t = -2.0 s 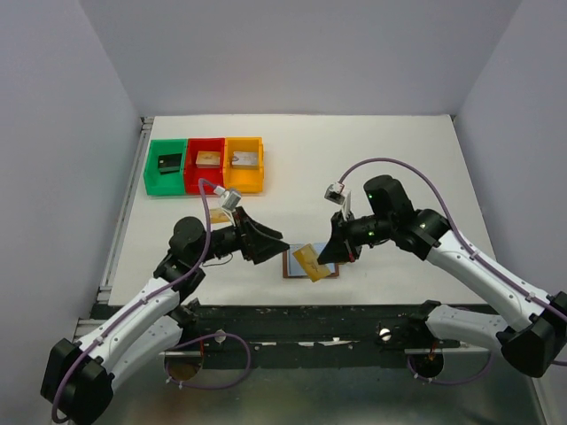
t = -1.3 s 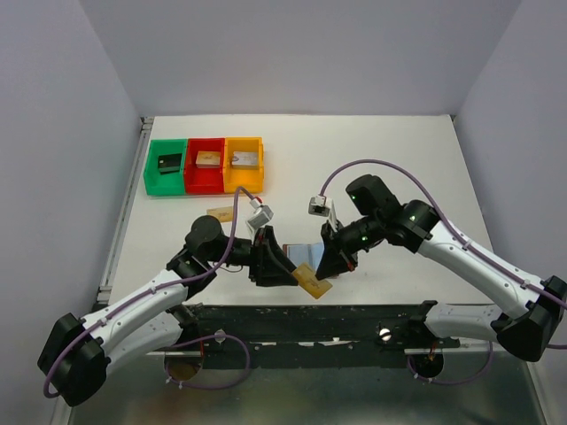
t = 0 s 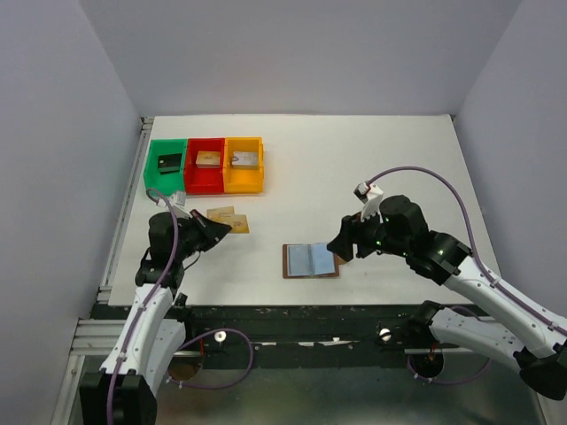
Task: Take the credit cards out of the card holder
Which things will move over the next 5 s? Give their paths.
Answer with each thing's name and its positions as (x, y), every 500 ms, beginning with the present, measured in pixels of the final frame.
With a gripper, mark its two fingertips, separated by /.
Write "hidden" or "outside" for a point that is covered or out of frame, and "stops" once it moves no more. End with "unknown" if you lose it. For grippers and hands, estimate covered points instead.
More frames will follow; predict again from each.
gold credit card: (235, 224) (222, 228) (223, 226) (225, 226) (227, 228) (227, 230) (227, 231) (229, 230) (230, 229) (224, 231) (224, 231)
robot's left gripper: (231, 226)/(231, 226) (217, 227)/(217, 227) (218, 224)/(218, 224) (219, 226)/(219, 226) (216, 233)/(220, 227) (202, 238)/(212, 226) (225, 243)/(248, 230) (245, 248)/(267, 237) (256, 248)/(277, 240) (276, 256)/(294, 251) (281, 257)/(299, 253)
robot's right gripper: (327, 246)/(343, 237) (320, 252)/(334, 244) (319, 252)/(332, 244) (317, 254)/(331, 246) (318, 254)/(331, 246) (322, 249)/(338, 243) (337, 257)/(359, 254) (344, 261)/(359, 259) (349, 259)/(349, 259) (340, 257)/(340, 257) (340, 257)/(340, 257)

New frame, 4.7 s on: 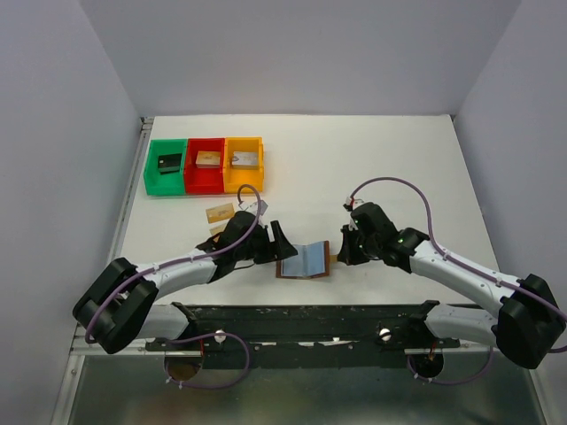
robot's left gripper: (279, 256)/(298, 252) (281, 259)/(299, 255) (285, 259)/(303, 255) (300, 261)/(318, 259) (313, 259)/(329, 259) (316, 257)/(333, 259) (288, 253)/(297, 252) (285, 254)/(289, 253) (287, 259)/(288, 259) stops
robot's right gripper: (340, 257)/(340, 257) (340, 257)/(340, 257) (339, 258)/(339, 258) (338, 263)/(338, 263) (340, 263)/(340, 263) (347, 258)/(360, 256) (317, 250)/(321, 249) (303, 256)/(306, 256) (303, 262)/(308, 263) stops

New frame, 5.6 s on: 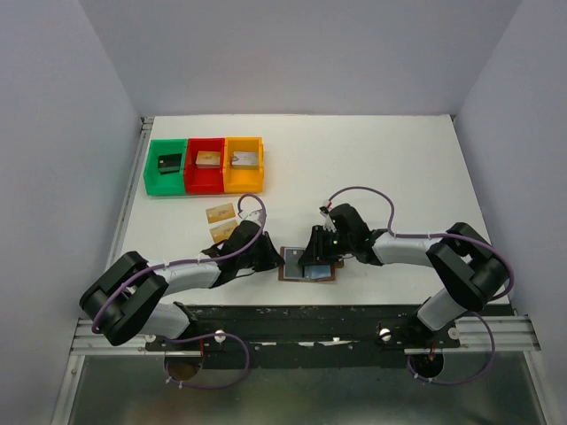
robot's left gripper: (283, 262)/(284, 261) (284, 262)/(284, 261) (284, 261)/(285, 261) (277, 264)/(281, 263) (275, 264)/(283, 262) (271, 263)/(280, 261) (273, 262)/(279, 260) (277, 261)/(282, 260) stops

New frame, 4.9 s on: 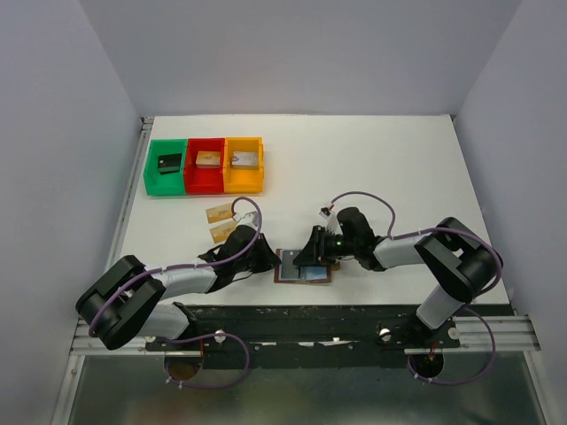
black credit card: (291, 265) (291, 264) (293, 262) (295, 263) (297, 264) (300, 263) (305, 262) (310, 260) (313, 259) (315, 261) (314, 270)
robot's left gripper: (278, 262)/(281, 261) (279, 261)/(281, 261) (282, 260)/(284, 259) (281, 260)/(287, 259) (281, 261)/(286, 259) (282, 260)/(284, 259) (282, 260)/(284, 259) (282, 260)/(284, 259) (283, 260)/(284, 259) (281, 242)/(299, 239) (297, 242)/(304, 254)
robot's right gripper: (294, 262)/(300, 264) (292, 261)/(297, 263) (288, 260)/(293, 262) (290, 264)/(296, 265) (294, 266)/(299, 267) (296, 265)/(302, 266) (299, 264)/(302, 265) (302, 262)/(304, 262) (310, 262)/(310, 262) (320, 255)/(320, 255) (316, 280)/(316, 280)

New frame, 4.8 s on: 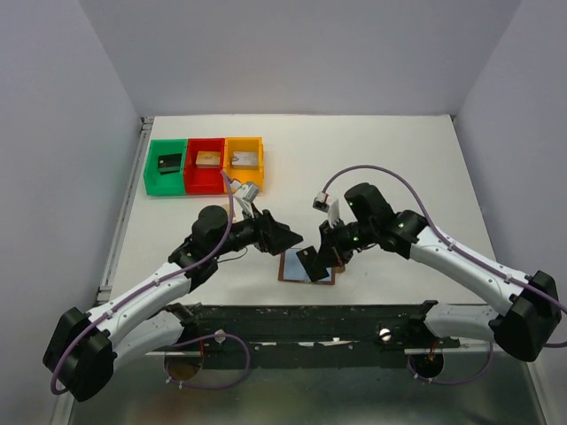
black credit card: (313, 264) (317, 279) (317, 282) (315, 277) (267, 220) (263, 210) (266, 211) (267, 213) stops
robot's left gripper: (289, 230)/(303, 237) (302, 260)/(303, 272) (304, 273)/(305, 279) (304, 272)/(304, 272) (258, 216)/(258, 216) (259, 210)/(259, 210) (260, 210)/(260, 210) (246, 220)/(260, 205) (240, 216)/(264, 204) (259, 249)/(281, 243) (271, 260)/(292, 256)
robot's right gripper: (314, 266)/(314, 266) (318, 283)/(318, 283) (318, 285)/(318, 285) (314, 282)/(319, 270) (331, 257)/(343, 250) (325, 259)/(337, 253) (323, 260)/(335, 255) (324, 262)/(336, 256) (320, 265)/(335, 261) (326, 263)/(343, 261) (341, 267)/(360, 266)

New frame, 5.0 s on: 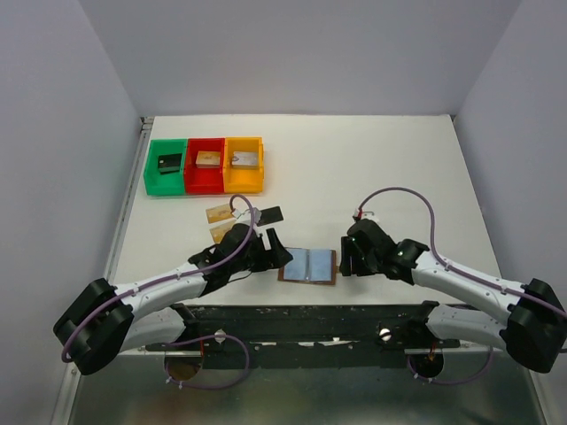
robot's left gripper: (271, 260)/(292, 256) (274, 259)/(295, 256) (281, 262)/(301, 260) (282, 262)/(301, 260) (279, 265)/(299, 263) (279, 268)/(299, 266) (289, 268)/(308, 269) (302, 261)/(320, 265) (309, 261)/(326, 266) (298, 260)/(317, 264) (281, 245)/(303, 249)
robot's right gripper: (341, 267)/(360, 266) (346, 267)/(350, 267) (342, 263)/(342, 263) stops

